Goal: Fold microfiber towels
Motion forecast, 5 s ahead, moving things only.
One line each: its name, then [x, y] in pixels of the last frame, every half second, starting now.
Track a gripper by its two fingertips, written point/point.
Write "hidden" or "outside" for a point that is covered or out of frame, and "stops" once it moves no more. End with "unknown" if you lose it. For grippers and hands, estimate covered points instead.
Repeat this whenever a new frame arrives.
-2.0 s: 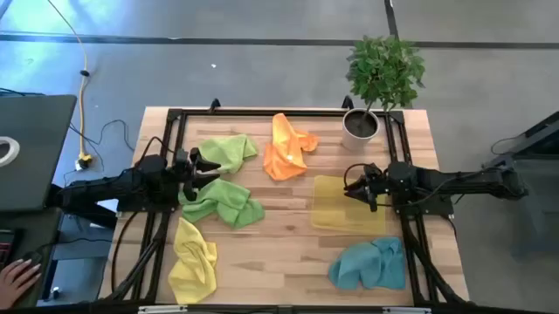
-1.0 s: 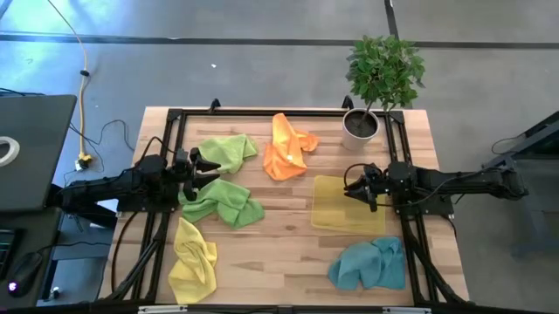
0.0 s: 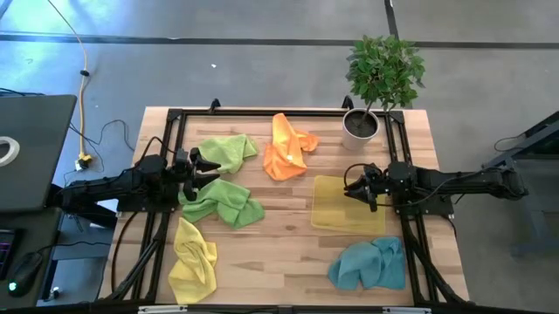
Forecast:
green microfiber towel: [222, 202] [222, 202] [222, 202] [222, 202] [222, 202] [222, 202] [222, 202] [222, 202] [222, 202] [222, 202] [234, 203]
robot's left gripper: [221, 167]/[220, 175] [221, 165]/[220, 173] [219, 162]/[219, 170] [218, 158]/[217, 168] [234, 157]/[235, 168] [232, 173]/[232, 183] [215, 189]/[213, 199] [217, 190]/[214, 200] [221, 187]/[219, 195] [223, 191]/[223, 191] [247, 183]/[247, 183]

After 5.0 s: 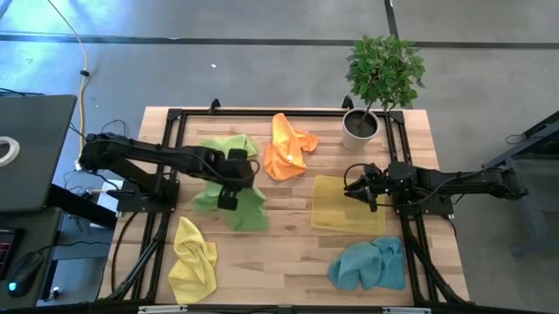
green microfiber towel: [234, 203] [262, 206] [278, 201] [280, 195] [282, 188] [284, 178] [285, 164] [283, 140] stops
robot's left gripper: [247, 183]/[247, 183] [264, 173]/[264, 173] [273, 168]/[273, 168] [277, 164]/[277, 164] [280, 162]/[280, 162] [283, 159]/[283, 159] [286, 134]/[286, 134] [281, 109]/[281, 109] stops
robot's right gripper: [344, 194]/[344, 190] [344, 194]/[344, 190] [344, 194]/[344, 189] [343, 189]/[344, 185] [344, 165]/[345, 162] [347, 156]/[348, 154] [353, 153]/[352, 150] [329, 160]/[331, 154] [306, 167]/[309, 161] [298, 176]/[301, 170] [294, 178]/[297, 172]

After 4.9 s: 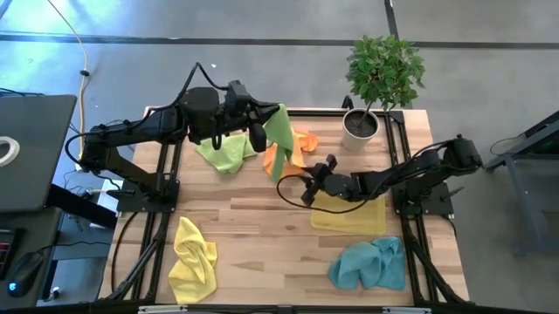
green microfiber towel: [279, 138] [282, 138] [282, 138] [282, 144] [276, 171] [276, 193] [279, 198] [285, 197] [306, 184] [308, 184] [307, 166]
robot's left gripper: [281, 106]/[281, 106] [282, 104]/[282, 104] [284, 104]/[284, 104] [286, 109]/[286, 109] [269, 145]/[269, 145] [256, 170]/[257, 173] [266, 188]/[266, 191] [277, 191]/[276, 195] [304, 182]/[304, 187] stops
robot's right gripper: [296, 175]/[300, 170] [291, 178]/[296, 168] [294, 163]/[301, 154] [297, 160]/[300, 156] [295, 179]/[295, 179] [309, 187]/[309, 187] [319, 195]/[319, 195] [320, 180]/[320, 180] [323, 159]/[323, 159] [315, 149]/[315, 149] [318, 133]/[318, 133]

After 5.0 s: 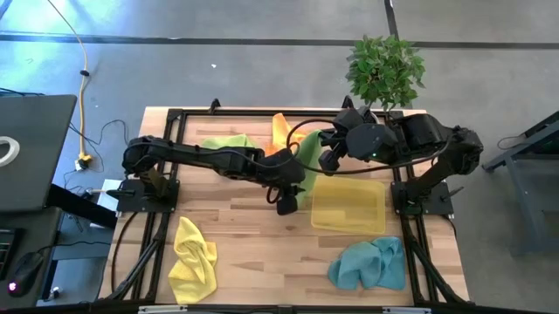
green microfiber towel: [307, 166] [308, 163] [301, 170] [276, 181] [264, 173] [255, 158] [254, 158] [257, 195] [259, 200] [260, 198] [258, 167]
pale lime microfiber towel: [226, 153] [226, 153] [226, 153] [226, 153] [226, 153] [226, 153] [227, 156] [229, 165] [228, 170] [228, 175] [226, 176]
robot's left gripper: [303, 183]/[304, 189] [297, 190]/[298, 194] [272, 189]/[272, 189] [221, 167]/[221, 167] [220, 161]/[220, 161] [203, 115]/[203, 115] [208, 172]/[208, 172] [210, 224]/[210, 224] [205, 231]/[205, 231] [211, 174]/[211, 174] [203, 132]/[203, 132]
robot's right gripper: [318, 133]/[318, 133] [318, 132]/[318, 132] [324, 141]/[324, 141] [317, 158]/[317, 158] [298, 175]/[298, 175] [295, 132]/[295, 132] [295, 186]/[295, 186] [298, 230]/[298, 230] [293, 238]/[293, 238] [291, 178]/[291, 178] [298, 139]/[298, 139]

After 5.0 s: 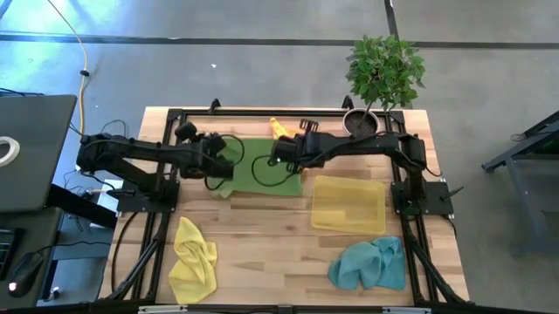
green microfiber towel: [258, 167] [251, 142] [248, 116] [249, 144] [251, 185] [255, 212] [262, 181] [259, 150] [259, 180] [263, 203] [266, 219]
robot's left gripper: [203, 132]/[203, 132] [200, 107]/[200, 107] [209, 88]/[209, 88] [231, 144]/[231, 144] [217, 195]/[217, 195] [211, 203]/[211, 203] [211, 161]/[211, 161] [210, 126]/[210, 126] [213, 193]/[213, 193] [218, 237]/[218, 237] [216, 260]/[216, 260]
robot's right gripper: [298, 139]/[298, 139] [302, 107]/[302, 107] [294, 90]/[294, 90] [297, 152]/[297, 152] [297, 189]/[297, 189] [297, 187]/[297, 187] [299, 143]/[299, 143] [307, 123]/[307, 123] [309, 193]/[309, 193] [308, 246]/[308, 246] [317, 256]/[317, 256]

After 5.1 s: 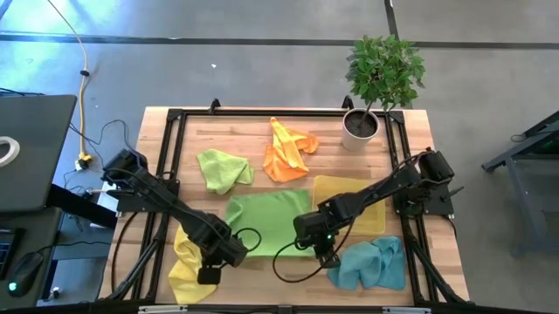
green microfiber towel: [267, 222] [266, 221] [265, 219] [264, 218] [263, 216] [263, 216] [261, 216] [263, 215] [266, 213] [259, 211] [259, 207]
yellow plastic tray: [348, 205] [349, 205] [350, 204] [351, 204] [351, 204] [351, 204] [352, 204] [358, 203] stops
robot's left gripper: [213, 263]/[213, 263] [220, 245]/[220, 245] [220, 223]/[220, 223] [215, 208]/[215, 208] [218, 202]/[218, 202] [218, 202]/[218, 202] [215, 192]/[217, 199] [236, 213]/[237, 220] [224, 221]/[224, 228] [206, 210]/[206, 217] [215, 175]/[216, 182]
robot's right gripper: [318, 259]/[318, 259] [306, 248]/[306, 248] [305, 226]/[305, 226] [308, 207]/[308, 206] [306, 195]/[305, 194] [305, 191]/[305, 183] [304, 210]/[304, 203] [310, 215]/[311, 208] [310, 201]/[310, 194] [301, 205]/[301, 198] [295, 223]/[294, 216]

